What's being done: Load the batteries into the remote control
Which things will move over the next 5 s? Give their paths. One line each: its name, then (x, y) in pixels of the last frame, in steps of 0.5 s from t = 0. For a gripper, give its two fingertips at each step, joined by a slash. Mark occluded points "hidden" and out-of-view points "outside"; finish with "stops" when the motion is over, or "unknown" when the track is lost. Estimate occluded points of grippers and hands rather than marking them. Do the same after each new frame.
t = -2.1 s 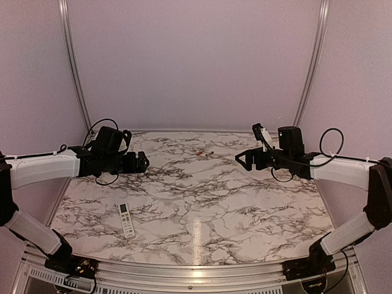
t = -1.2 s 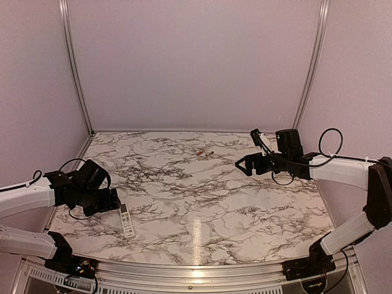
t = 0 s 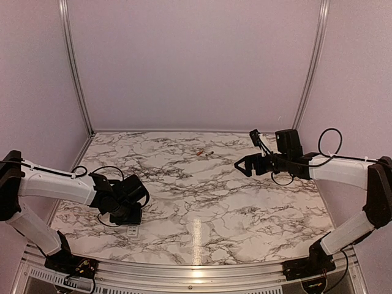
white remote control: (134, 219) (158, 210) (190, 201) (197, 204) (201, 206) (202, 197) (203, 184) (203, 175) stops
robot's left gripper: (130, 220)/(139, 220) (154, 207)/(163, 209) (188, 201)/(193, 205) (195, 205)/(196, 211) (199, 207)/(200, 213) (200, 205)/(201, 212) (190, 182)/(198, 202) (180, 175)/(195, 193) (186, 175)/(197, 187) (192, 183)/(196, 187) (195, 181)/(198, 184)
robot's right gripper: (235, 165)/(250, 161) (232, 170)/(245, 166) (220, 179)/(222, 170) (217, 197)/(213, 182) (215, 201)/(209, 190) (212, 201)/(209, 195) (208, 195)/(207, 191) (209, 167)/(212, 167) (209, 168)/(212, 169) (208, 169)/(211, 170) (215, 155)/(221, 152)

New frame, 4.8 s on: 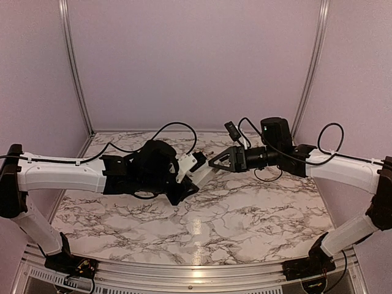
white remote control: (203, 176) (208, 178) (209, 172) (211, 167) (212, 163) (211, 165) (212, 165) (213, 165) (214, 165) (216, 164) (220, 164)
white battery cover: (194, 185) (200, 190) (200, 187) (201, 182) (204, 177) (202, 177) (203, 178) (201, 180) (200, 183) (199, 186) (198, 189)
robot's left gripper: (194, 186)/(197, 190) (203, 185)/(204, 188) (204, 181)/(204, 184) (200, 174)/(201, 179) (185, 170)/(193, 171) (196, 180)/(205, 177) (201, 180)/(206, 176) (200, 183)/(205, 179) (199, 184)/(204, 182) (200, 188)/(204, 187) (200, 190)/(200, 190)
robot's right gripper: (210, 163)/(216, 164) (220, 153)/(221, 145) (210, 165)/(208, 161) (208, 161)/(208, 159) (213, 155)/(214, 155) (211, 158)/(212, 158) (212, 159)/(213, 159) (214, 158)/(215, 159) (215, 158)/(216, 159) (217, 157)/(218, 158) (226, 156)/(227, 157)

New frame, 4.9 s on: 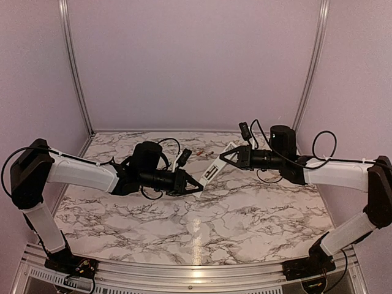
white remote control: (219, 164) (224, 165) (229, 166) (235, 166) (237, 167) (238, 167) (239, 168) (243, 169) (248, 169) stops
white battery cover: (198, 189) hidden hidden (165, 209) (165, 208) stops
robot's left gripper: (202, 189)/(203, 189) (180, 195)/(180, 195) (157, 198)/(157, 198) (155, 201)/(155, 201) (155, 204)/(163, 210) (167, 206)/(180, 215) (176, 184)/(192, 191) (199, 138)/(213, 143) (195, 140)/(205, 144) (194, 149)/(201, 152) (191, 150)/(196, 151)
robot's right gripper: (221, 156)/(222, 157) (230, 156)/(232, 157) (230, 159)/(231, 160) (238, 160)/(239, 161) (239, 160)/(240, 161) (240, 161)/(241, 162) (240, 162)/(241, 163) (248, 161)/(248, 162) (253, 162)/(254, 163) stops

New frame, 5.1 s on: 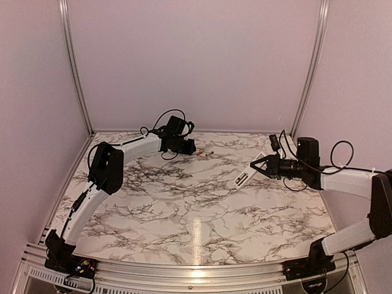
white remote control: (250, 170) (241, 153) (230, 141) (221, 149) (211, 157) (207, 161) (206, 163) (201, 170) (196, 178) (191, 198) (188, 209)
robot's left gripper: (190, 150)/(195, 151) (187, 155)/(192, 156) (184, 157)/(190, 157) (177, 144)/(191, 147) (194, 153)/(207, 163) (197, 155)/(207, 166) (200, 161)/(210, 174) (200, 163)/(208, 172) (195, 176)/(200, 182) (185, 204)/(190, 211) (181, 211)/(186, 220)
robot's right gripper: (251, 164)/(252, 165) (242, 148)/(244, 149) (233, 137)/(234, 139) (224, 144)/(226, 145) (210, 152)/(211, 154) (209, 157)/(210, 159) (207, 160)/(208, 162) (207, 158)/(208, 160) (214, 153)/(217, 159) (220, 139)/(225, 143) (216, 140)/(222, 144)

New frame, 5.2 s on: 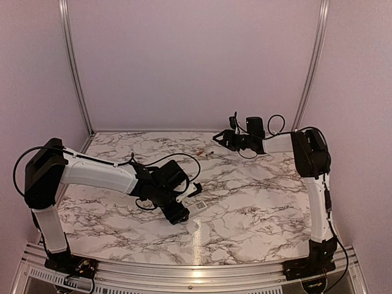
robot's left gripper: (177, 206)/(187, 220) (168, 188)/(182, 202) (155, 166)/(172, 172) (155, 165)/(172, 171) (153, 168)/(170, 174) (154, 167)/(171, 174) (153, 168)/(170, 174) (152, 168)/(169, 174) (151, 168)/(168, 174) (147, 165)/(164, 171) (147, 166)/(164, 171)
robot's right gripper: (214, 139)/(220, 143) (211, 142)/(216, 146) (208, 141)/(212, 145) (207, 141)/(211, 145) (207, 145)/(211, 148) (206, 150)/(209, 151) (203, 155)/(206, 155) (203, 159)/(205, 158) (199, 169)/(201, 168) (196, 189)/(198, 187) (198, 183)/(205, 178)

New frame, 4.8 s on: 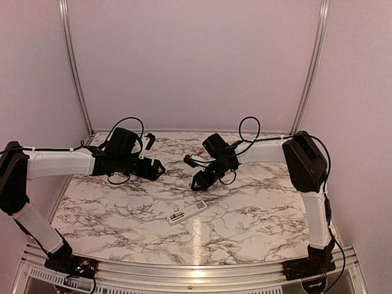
orange battery: (200, 153) hidden hidden hidden hidden hidden hidden hidden (202, 146) (188, 175) (184, 189)
robot's left gripper: (147, 166)/(164, 171) (147, 166)/(164, 170) (146, 165)/(163, 169) (146, 164)/(163, 169) (146, 164)/(163, 169) (146, 163)/(163, 168) (145, 163)/(162, 168) (145, 163)/(163, 168) (138, 159)/(158, 163) (126, 154)/(146, 154) (127, 160)/(147, 161)
robot's right gripper: (194, 189)/(199, 184) (198, 156)/(208, 153) (196, 156)/(211, 153) (199, 155)/(211, 153) (203, 154)/(211, 152) (203, 151)/(214, 151) (206, 152)/(214, 151) (211, 153)/(212, 153) (209, 148)/(210, 148) (185, 182)/(186, 181) (183, 188)/(185, 185)

